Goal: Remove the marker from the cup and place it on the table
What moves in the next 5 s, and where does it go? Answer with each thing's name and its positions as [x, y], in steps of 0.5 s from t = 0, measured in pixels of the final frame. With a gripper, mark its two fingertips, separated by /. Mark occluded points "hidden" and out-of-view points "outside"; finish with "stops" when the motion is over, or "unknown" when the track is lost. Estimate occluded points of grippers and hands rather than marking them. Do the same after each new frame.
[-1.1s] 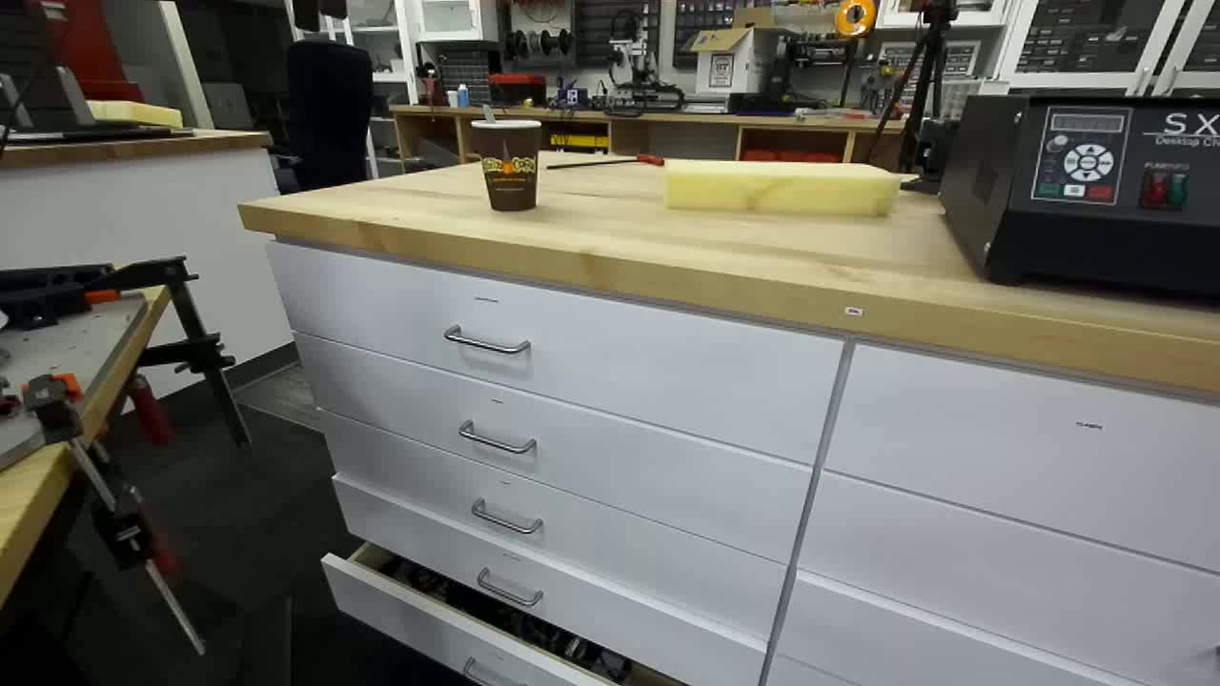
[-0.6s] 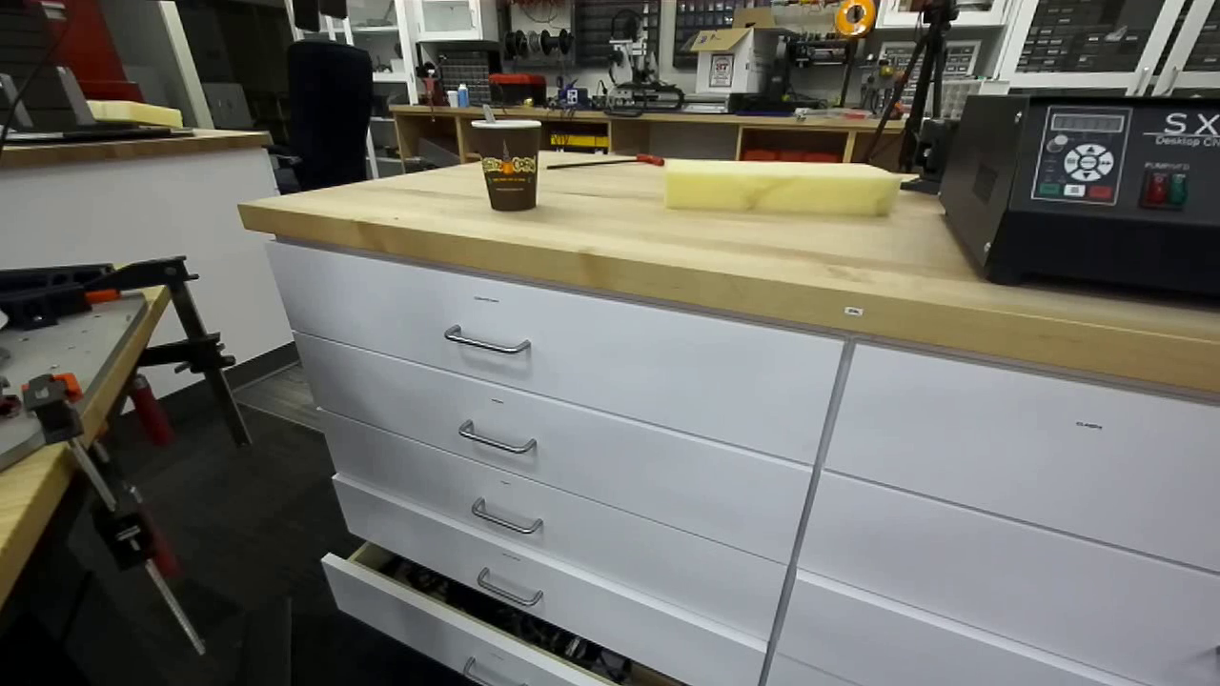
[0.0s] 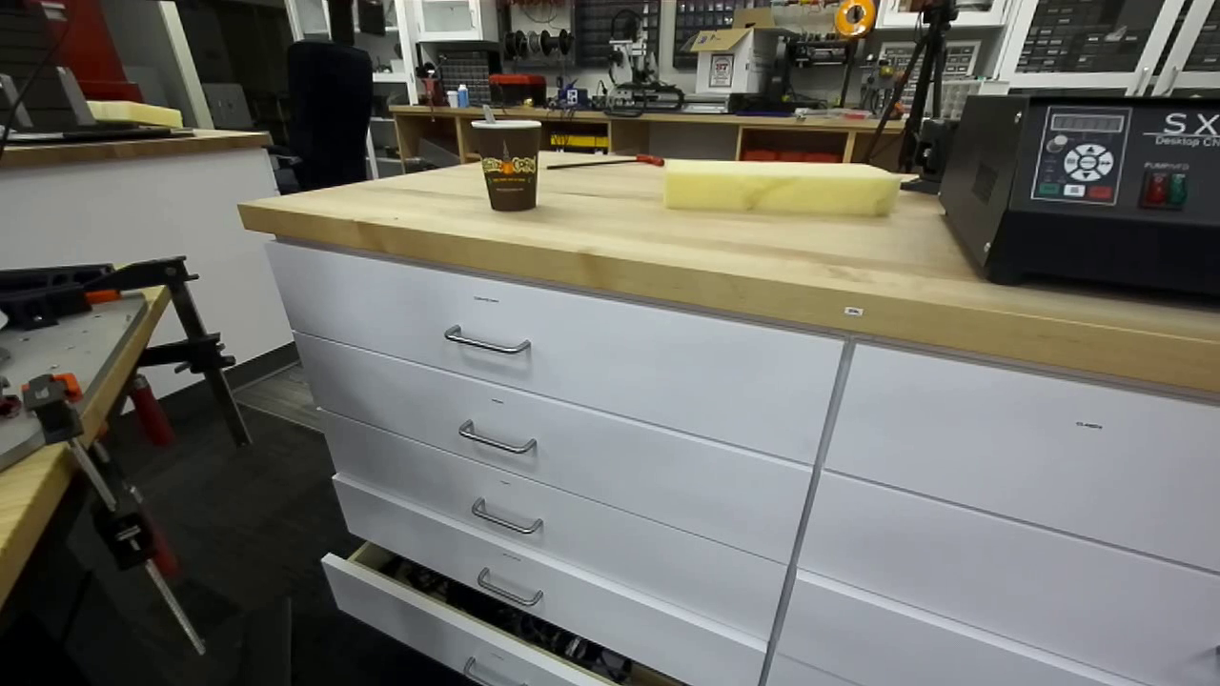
grey marker with black cap: [505, 156] [505, 156] [505, 156] [505, 156] [505, 156] [505, 156] [505, 156] [505, 156] [501, 152] [479, 121] [482, 106]
brown paper cup: [509, 164] [509, 164] [509, 164] [509, 164] [509, 164] [509, 164] [508, 164] [508, 164] [500, 164] [457, 162] [459, 161]
black robot gripper: outside [484, 99]/[562, 97] [488, 100]/[559, 97] [495, 101]/[553, 97] [482, 103]/[539, 101] [475, 106]/[527, 106] [477, 109]/[515, 109] [480, 112]/[504, 112] [481, 110]/[492, 110] [474, 79]/[486, 79] [482, 63]/[494, 63]

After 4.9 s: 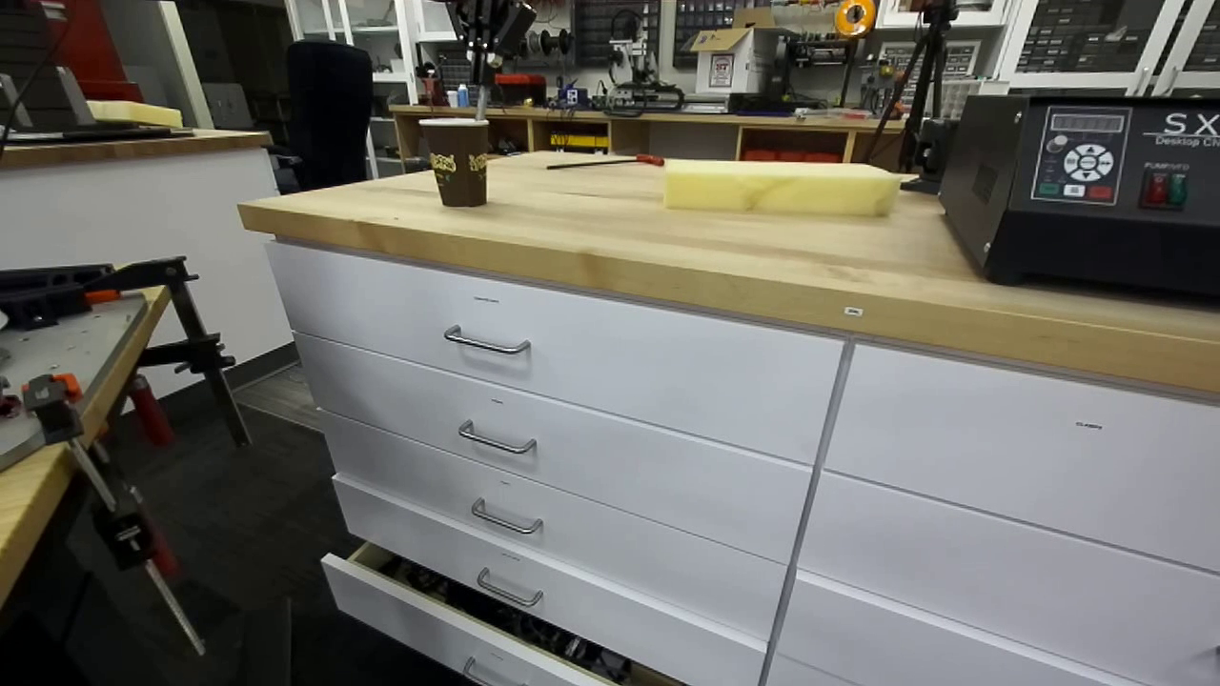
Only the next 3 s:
grey marker with black cap: [480, 111] [490, 92] [517, 80] [523, 78] [527, 73] [572, 105] [623, 142]
black robot gripper: [480, 69]/[492, 69] [490, 47]/[501, 47] [515, 34]/[527, 34] [521, 32]/[532, 32] [526, 27]/[537, 27] [568, 56]/[580, 56] [616, 90]/[629, 90]

